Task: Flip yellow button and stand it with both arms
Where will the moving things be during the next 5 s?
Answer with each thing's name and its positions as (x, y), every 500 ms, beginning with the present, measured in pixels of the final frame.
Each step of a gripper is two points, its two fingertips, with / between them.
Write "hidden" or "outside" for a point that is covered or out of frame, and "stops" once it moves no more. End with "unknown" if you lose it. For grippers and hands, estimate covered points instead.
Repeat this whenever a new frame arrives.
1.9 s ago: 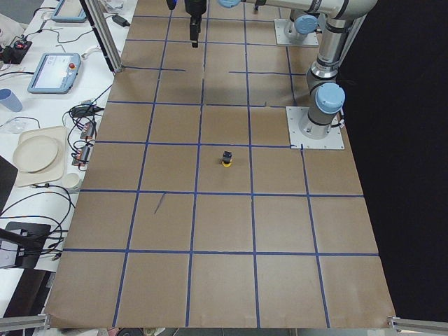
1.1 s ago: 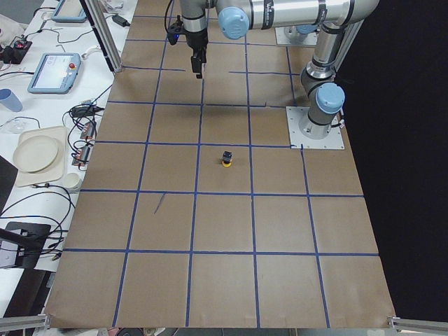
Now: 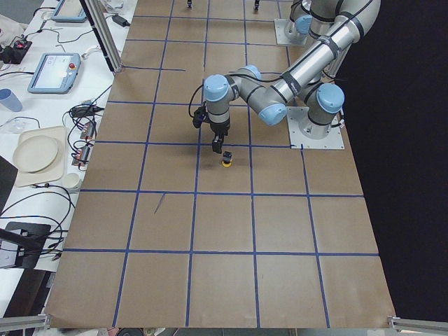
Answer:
yellow push button with black body: (227, 159) (226, 158) (225, 158) (223, 157) (220, 152) hidden hidden hidden hidden hidden hidden
gripper: (217, 153)/(219, 146) (224, 160)/(226, 153) (223, 158)/(225, 153) (222, 157)/(223, 153) (219, 147)/(220, 143) (217, 109)/(217, 106) (214, 71)/(215, 68) (212, 46)/(213, 43) outside outside outside

